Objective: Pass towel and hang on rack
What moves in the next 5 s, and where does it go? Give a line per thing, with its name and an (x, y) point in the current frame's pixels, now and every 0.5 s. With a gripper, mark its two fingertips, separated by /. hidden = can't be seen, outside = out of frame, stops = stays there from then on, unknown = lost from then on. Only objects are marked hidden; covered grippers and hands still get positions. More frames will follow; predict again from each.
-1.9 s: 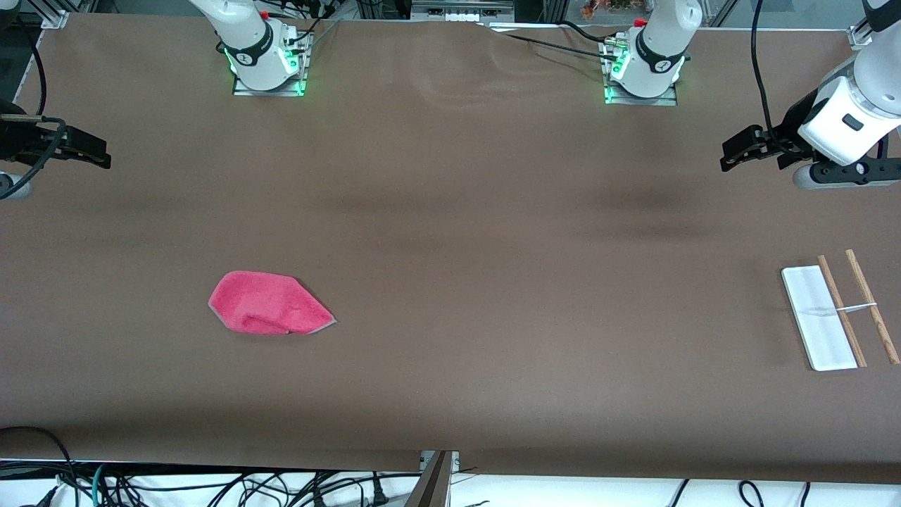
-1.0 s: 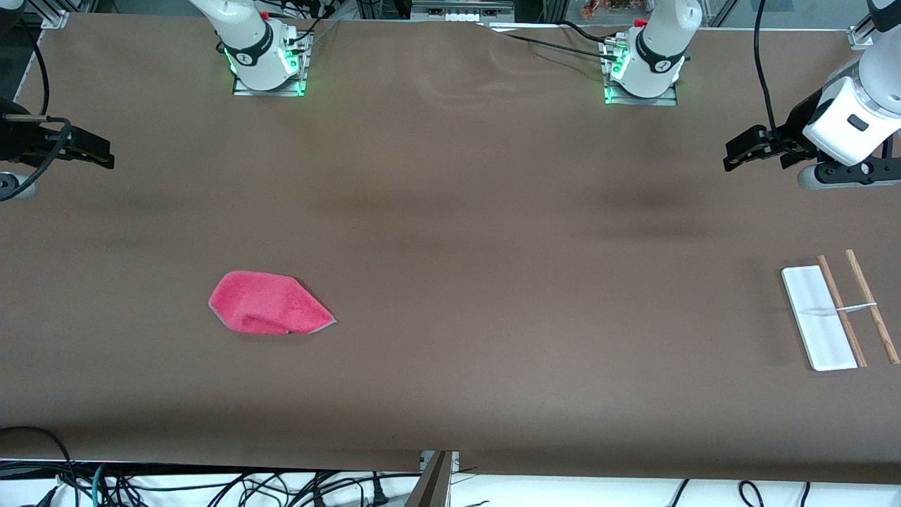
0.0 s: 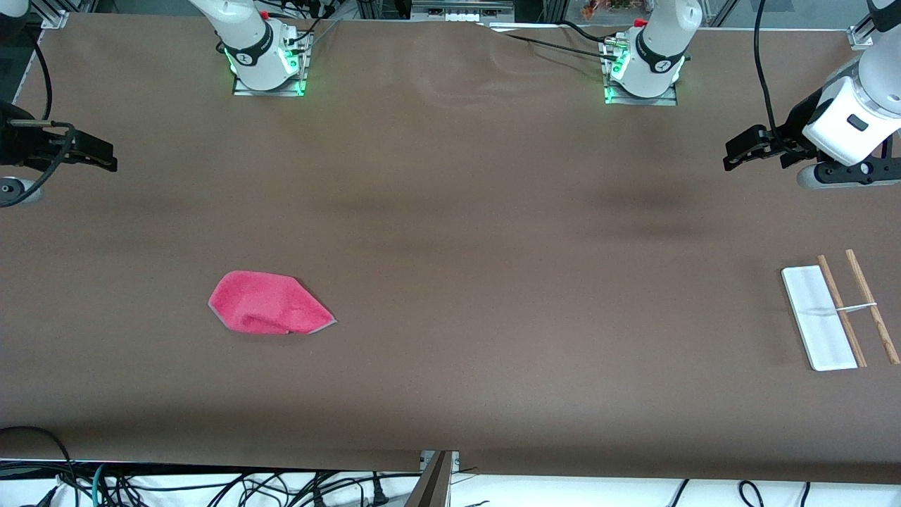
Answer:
pink and gray towel: (268, 304) (268, 304) (268, 304) (268, 304) (268, 304) (268, 304) (268, 305) (295, 305) (369, 302) (437, 291) (499, 261)
robot's right gripper: (52, 166)/(113, 166) (101, 210)/(156, 206) (196, 270)/(242, 260) (269, 296)/(310, 291) (299, 307)/(338, 302) (308, 312)/(344, 307) (318, 313)/(331, 311) (324, 317)/(324, 317) (347, 303)/(348, 303) (428, 264)/(429, 263) (495, 231)/(496, 230)

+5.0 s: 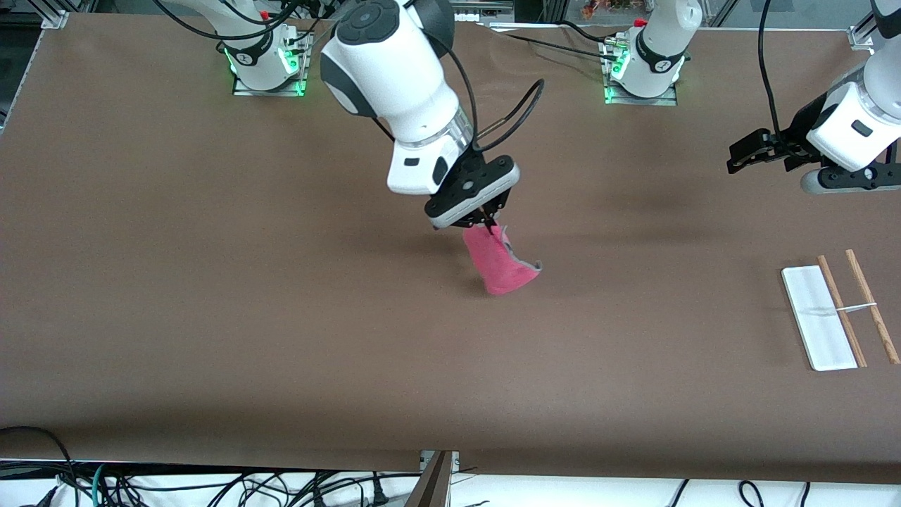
pink and gray towel: (498, 262) (507, 252) (520, 243) (526, 242) (525, 243) (526, 242) (526, 242) (526, 241) (533, 239) (596, 272) (643, 280)
robot's left gripper: (730, 168)/(782, 165) (688, 210)/(737, 218) (583, 256)/(627, 274) (563, 260)/(603, 284) (592, 262)/(628, 291) (560, 223)/(590, 258) (547, 227)/(577, 261) (550, 243)/(565, 261) (570, 258)/(570, 259) (600, 265)/(600, 266) (666, 262)/(667, 262)
robot's right gripper: (492, 232)/(493, 232) (518, 219)/(519, 219) (529, 211)/(530, 211) (535, 209)/(535, 208) (535, 209)/(536, 208) (535, 209)/(536, 208) (535, 209)/(536, 209) (535, 209)/(536, 209) (535, 209)/(536, 209) (525, 217)/(541, 205) (446, 248)/(494, 223)

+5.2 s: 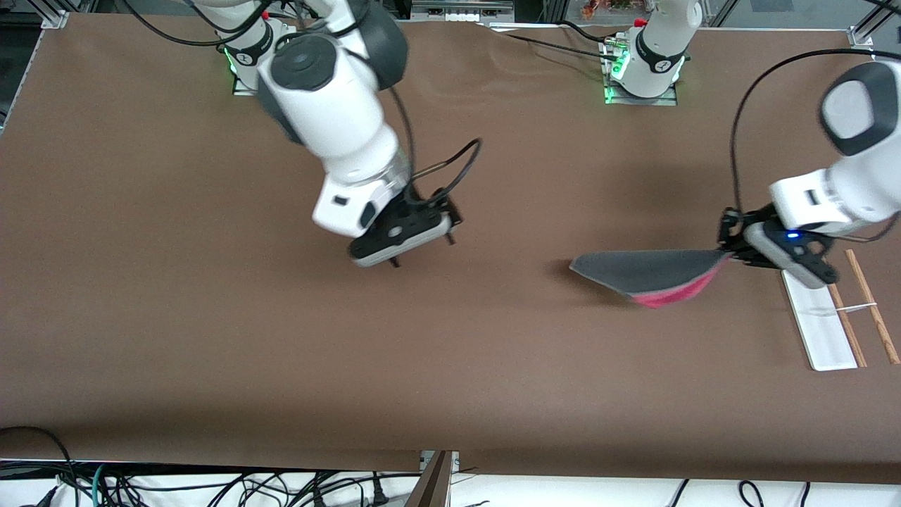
pink and gray towel: (653, 275) (740, 285) (827, 296) (847, 294) (849, 289) (850, 284) (847, 284) (839, 284) stops
robot's left gripper: (710, 258)/(711, 259) (819, 263)/(820, 263) (883, 276)/(884, 277) (889, 275)/(890, 276) outside outside outside outside outside outside outside
robot's right gripper: (398, 263)/(449, 242) (273, 281)/(328, 272) (115, 269)/(176, 264) (13, 200)/(79, 204) (19, 158)/(84, 155) (14, 155)/(79, 155) (19, 156)/(83, 158) (29, 162)/(91, 163) (32, 163)/(95, 164) stops

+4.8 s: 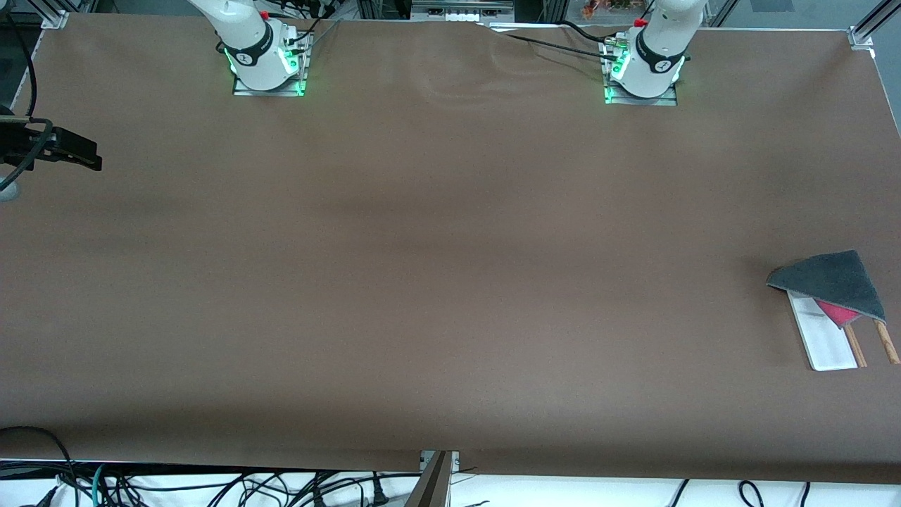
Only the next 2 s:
robot's left gripper: outside (870, 218)/outside (814, 185)/(869, 200) (780, 166)/(833, 168) (778, 169)/(831, 169)

